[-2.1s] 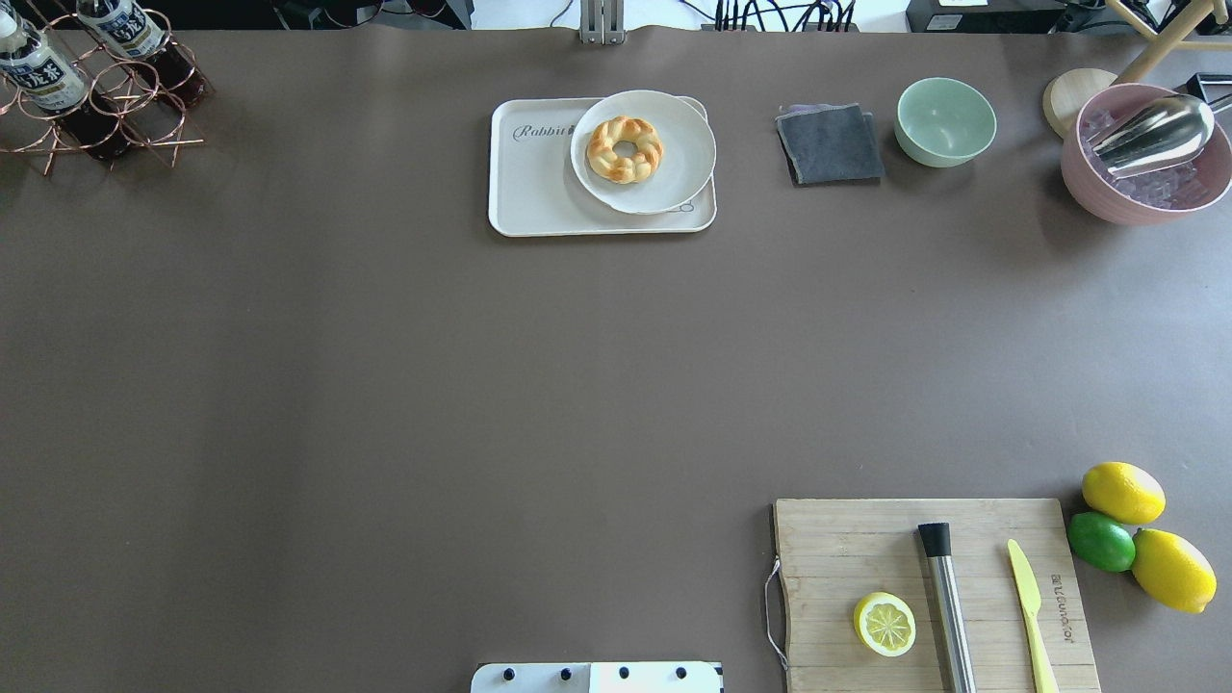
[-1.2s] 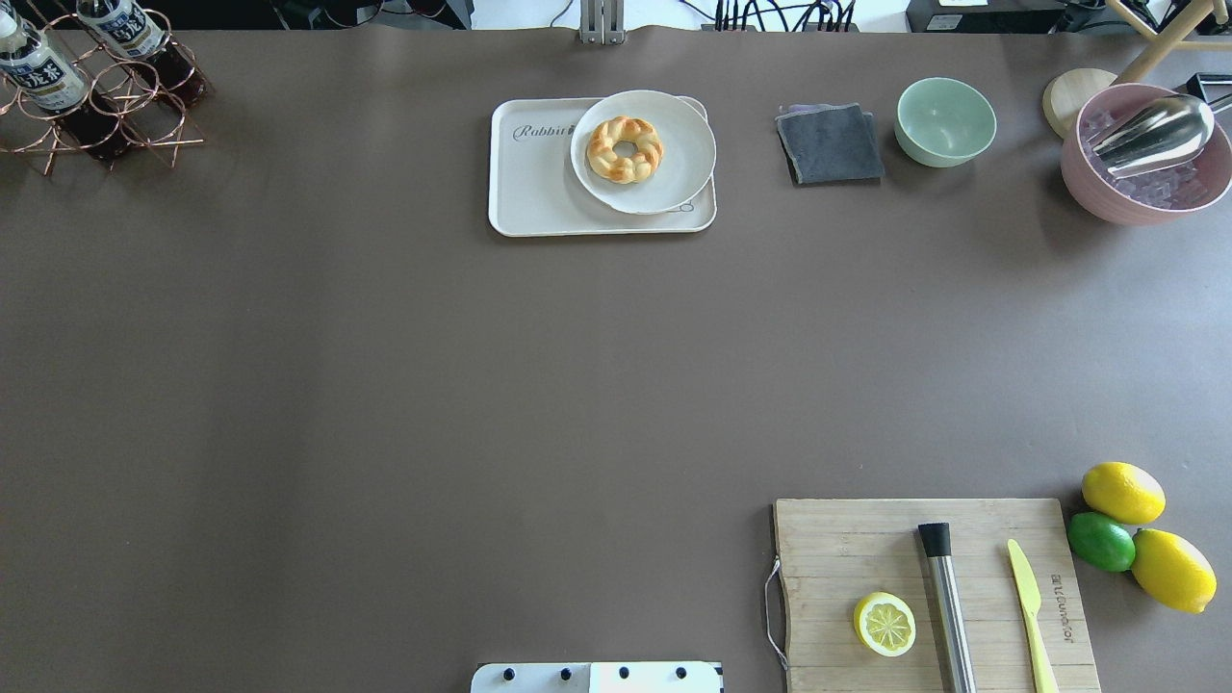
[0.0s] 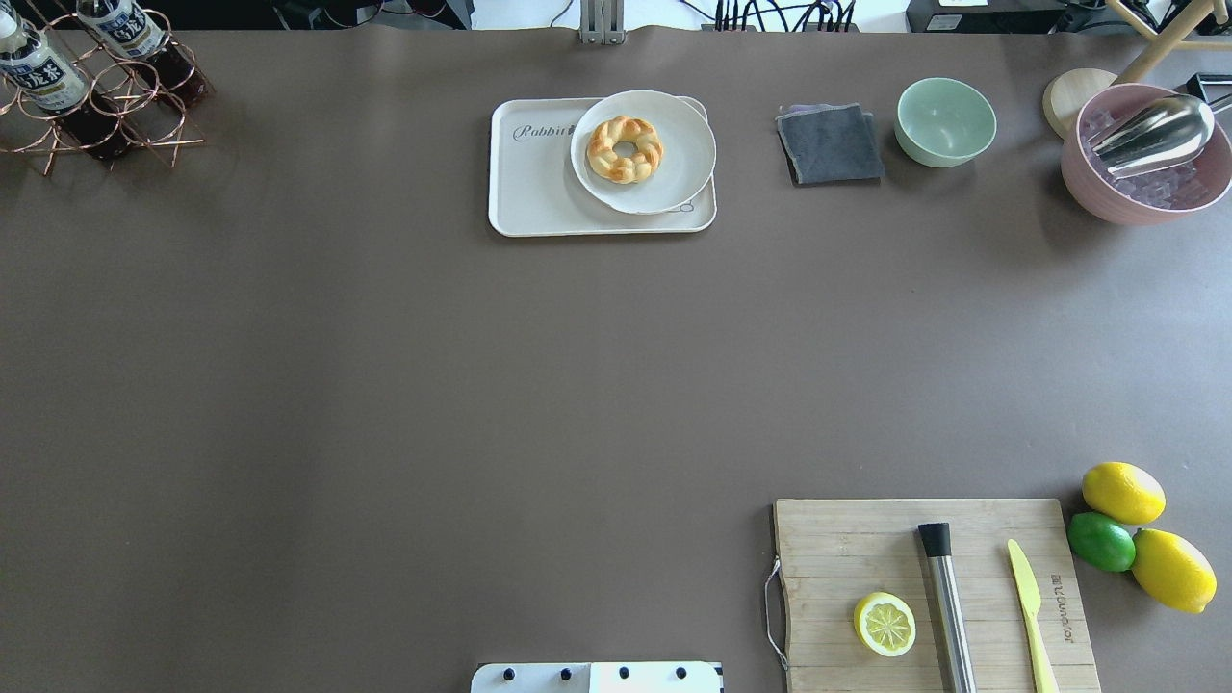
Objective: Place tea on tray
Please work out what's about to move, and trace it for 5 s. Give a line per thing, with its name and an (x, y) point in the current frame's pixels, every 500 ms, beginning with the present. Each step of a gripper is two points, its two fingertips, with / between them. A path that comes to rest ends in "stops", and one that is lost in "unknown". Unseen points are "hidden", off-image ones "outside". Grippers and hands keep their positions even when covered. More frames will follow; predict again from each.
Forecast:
robot's left gripper: outside outside outside outside outside outside outside outside outside/(9, 28) outside/(6, 16) outside/(13, 7)

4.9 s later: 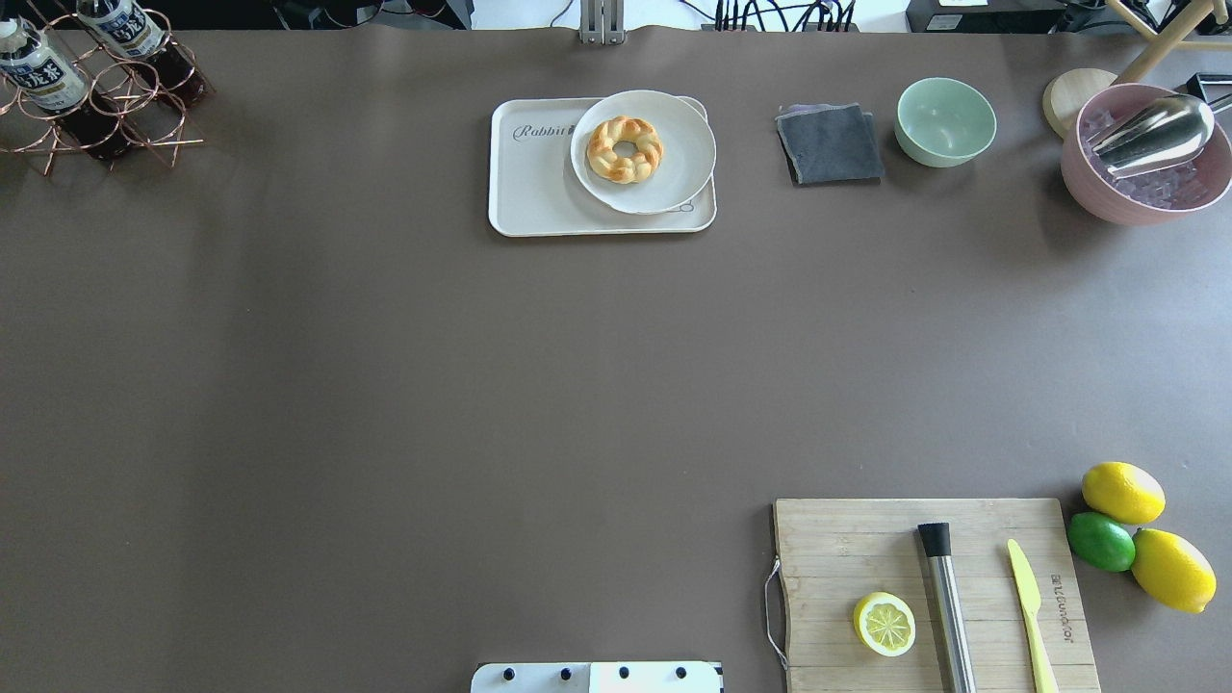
tea bottle with white cap: (58, 87) (58, 87) (58, 87) (58, 87) (58, 87) (58, 87) (58, 87) (59, 81) (40, 60) (18, 47) (4, 52)
robot's left gripper: outside/(9, 12) outside/(15, 5) outside/(27, 11) outside/(31, 12) outside/(32, 18) outside/(29, 21) outside/(27, 21) outside/(23, 12) outside outside outside

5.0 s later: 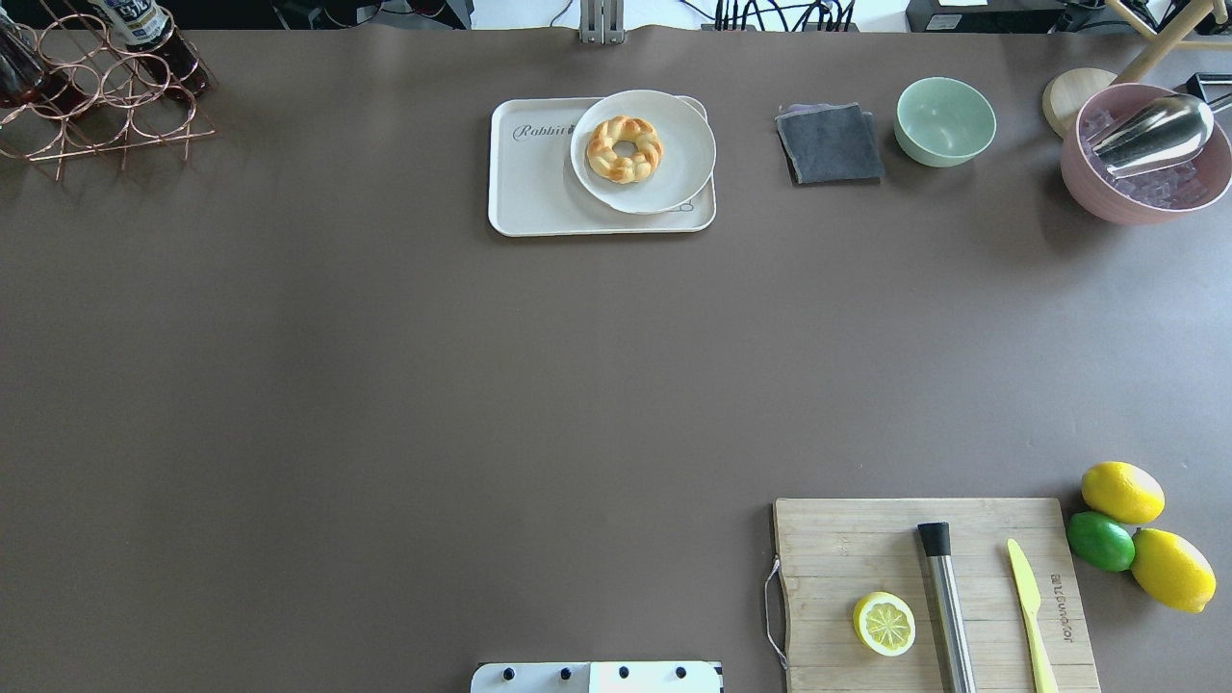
tea bottle with white cap: (4, 52) (97, 74) (357, 148) (495, 249) (575, 332) (582, 351) (578, 353) stops
robot's left gripper: outside outside (283, 40)/(307, 54) (467, 160)/(493, 177) (562, 285)/(587, 304) (576, 305)/(601, 324) (571, 309)/(596, 328) (557, 294)/(605, 329) (518, 240)/(592, 282) (280, 177)/(342, 196) outside
robot's right gripper: outside outside outside outside outside outside (1147, 160)/(1205, 125) (1083, 156)/(1139, 120) (975, 148)/(1034, 111) (816, 181)/(875, 142) (644, 273)/(708, 223)

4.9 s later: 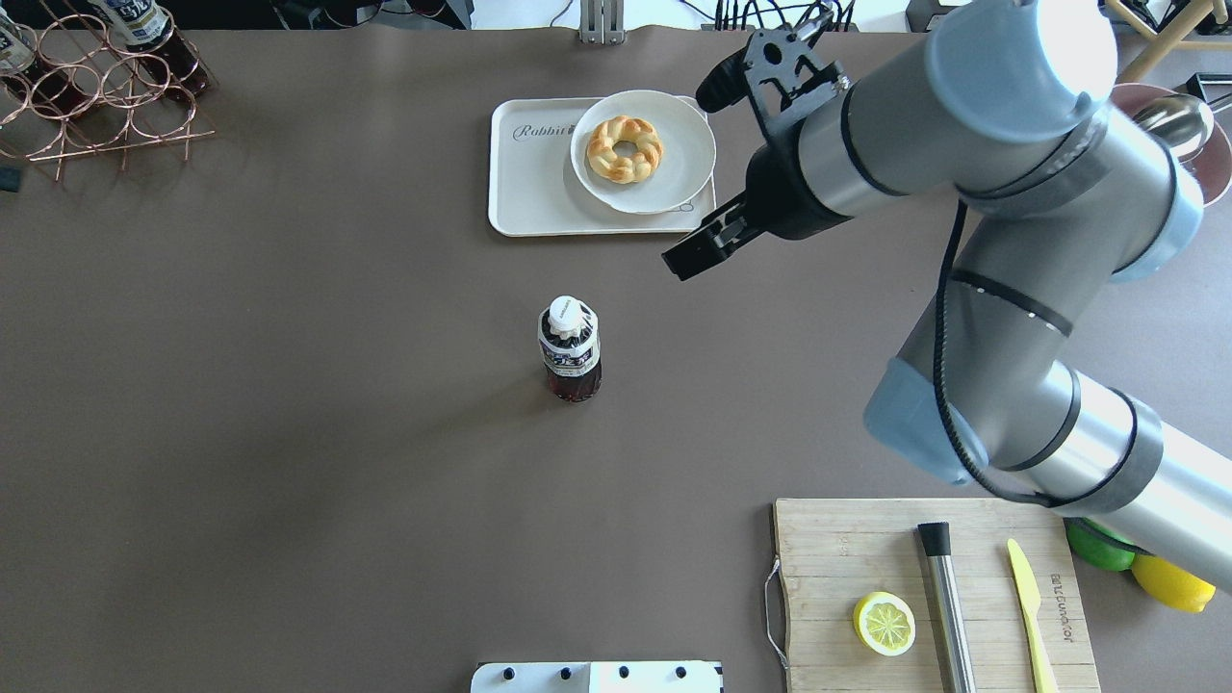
tea bottle with white cap: (572, 350) (572, 350) (572, 350) (572, 350) (572, 350) (572, 350) (573, 350) (572, 349) (571, 347) (567, 333) (563, 310)
robot's left gripper: outside/(50, 183) outside outside outside outside outside outside stops
robot's right gripper: (684, 248)/(747, 201) (564, 322)/(633, 266) (532, 353)/(604, 299) (531, 346)/(604, 294) (521, 352)/(594, 306) (526, 346)/(586, 309) (536, 329)/(589, 297) (540, 321)/(589, 292) (533, 315)/(575, 291) (538, 311)/(569, 293) (534, 280)/(562, 265)

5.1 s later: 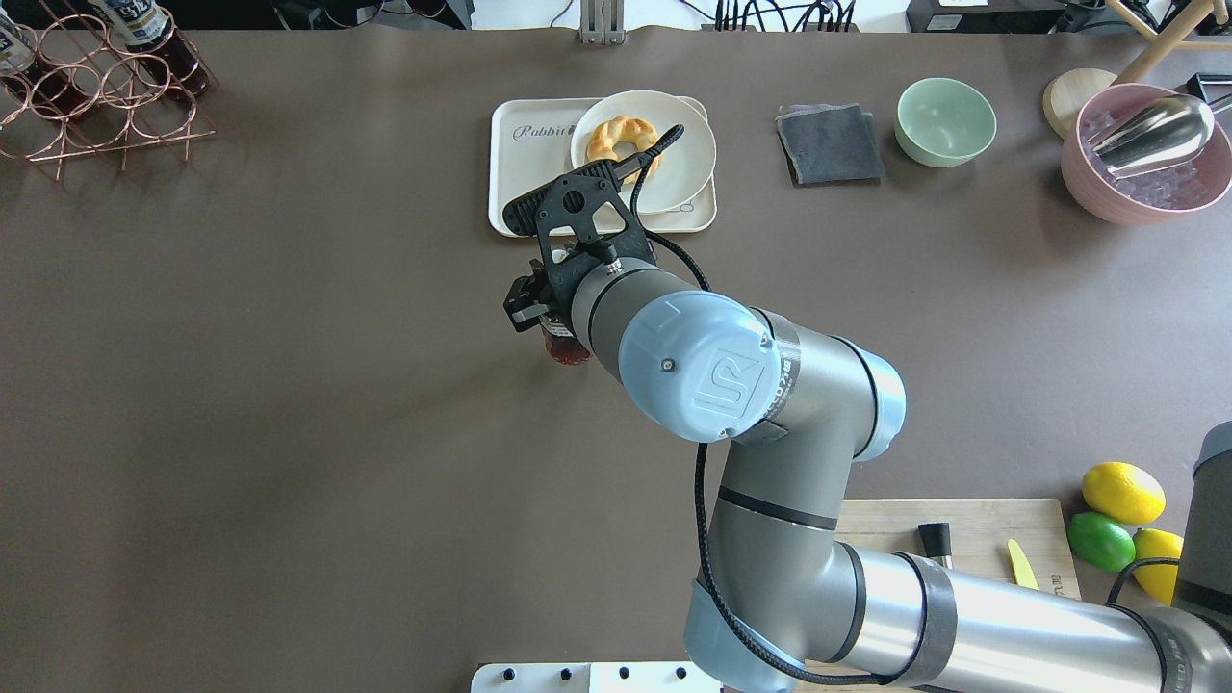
tea bottle with white cap: (562, 304) (542, 257) (522, 210) (504, 163) (504, 131) (510, 125) stops
robot's right gripper: (534, 267)/(563, 252) (521, 213)/(549, 199) (483, 158)/(512, 147) (464, 98)/(493, 88) (472, 60)/(498, 52) (476, 56)/(502, 48) (477, 54)/(507, 45) (451, 50)/(522, 30) (493, 20)/(573, 6) (733, 63)/(810, 55) (1062, 198)/(1140, 175)

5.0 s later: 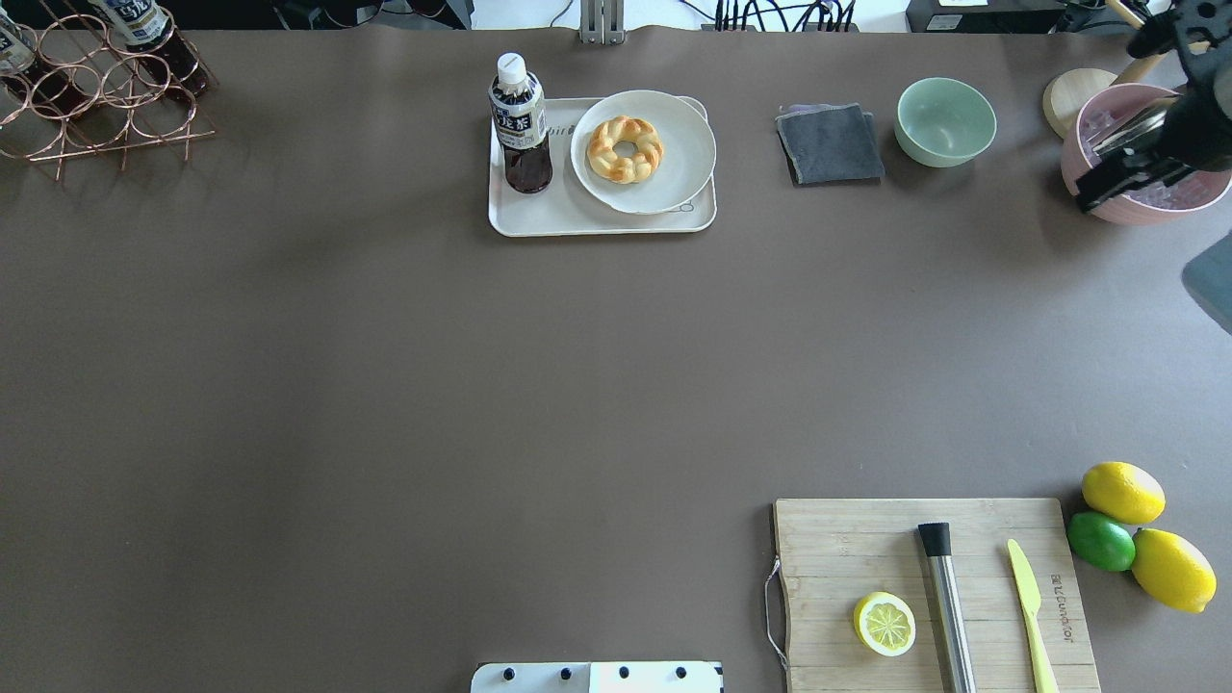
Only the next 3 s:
robot's right gripper: (1062, 198)/(1140, 175) outside outside outside outside outside outside

